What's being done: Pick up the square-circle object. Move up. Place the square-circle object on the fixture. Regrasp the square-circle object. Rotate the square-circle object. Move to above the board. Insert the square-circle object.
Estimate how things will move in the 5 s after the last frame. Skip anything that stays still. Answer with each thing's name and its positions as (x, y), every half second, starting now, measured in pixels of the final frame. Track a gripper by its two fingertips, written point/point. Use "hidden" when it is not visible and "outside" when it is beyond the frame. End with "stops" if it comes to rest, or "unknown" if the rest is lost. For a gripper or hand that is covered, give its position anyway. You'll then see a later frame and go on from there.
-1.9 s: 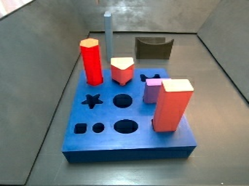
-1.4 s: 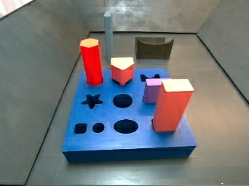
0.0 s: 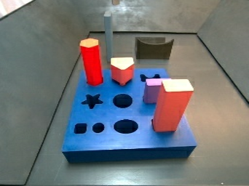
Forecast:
grey-blue square-circle peg: (109, 36) (109, 36) (109, 36) (109, 36) (109, 36) (109, 28) (109, 18) (109, 2) hidden hidden hidden
gripper: (116, 4)/outside (120, 3)/outside (122, 2)/(96, 0) (122, 2)/(95, 2) (121, 19)/(96, 18) (115, 27)/(104, 27) (116, 9)/(104, 10) outside outside outside outside

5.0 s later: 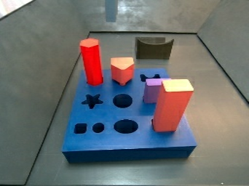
grey-blue square-circle peg: hidden hidden hidden (102, 1) (97, 5) (88, 22) (82, 43) (79, 59) (74, 67) (73, 74) (75, 80)
gripper: outside outside outside outside outside (107, 2)/outside (94, 41)/(97, 31) (90, 56)/(98, 45) (87, 67)/(91, 53) (86, 77)/(89, 62) (88, 81)/(89, 67)

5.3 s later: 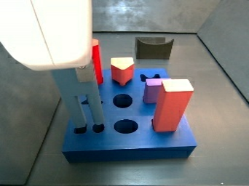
grey-blue square-circle peg: (76, 81) (77, 86) (75, 90) (75, 91) (77, 90) (74, 93) (78, 91) (81, 89) (83, 89) (84, 90) (85, 90)
blue board with shaped holes: (128, 111) (128, 111) (128, 111) (128, 111) (128, 111) (128, 111) (128, 111) (128, 111) (129, 108) (130, 105) (130, 103)
red hexagonal peg: (92, 62) (92, 62) (92, 62) (92, 62) (92, 62) (92, 62) (92, 62) (92, 62) (95, 60) (98, 58) (99, 57)
short red three-prong peg: (122, 71) (122, 71) (122, 71) (122, 71) (122, 71) (122, 71) (122, 71) (122, 71) (124, 69) (126, 67) (127, 66)
purple block: (156, 91) (156, 91) (156, 91) (156, 91) (156, 91) (156, 91) (156, 91) (157, 90) (157, 88) (158, 86) (159, 85)
tall red rectangular peg: (172, 105) (172, 105) (172, 105) (172, 105) (172, 105) (172, 105) (172, 105) (172, 104) (172, 102) (171, 99) (171, 97)
gripper: (89, 82)/(89, 67) (88, 88)/(88, 72) (87, 91)/(87, 75) (87, 93)/(87, 77) (89, 92)/(89, 77) (84, 96)/(87, 79) (87, 93)/(90, 76) (89, 93)/(92, 77) (81, 98)/(85, 81) (85, 98)/(89, 82) (97, 92)/(100, 78)

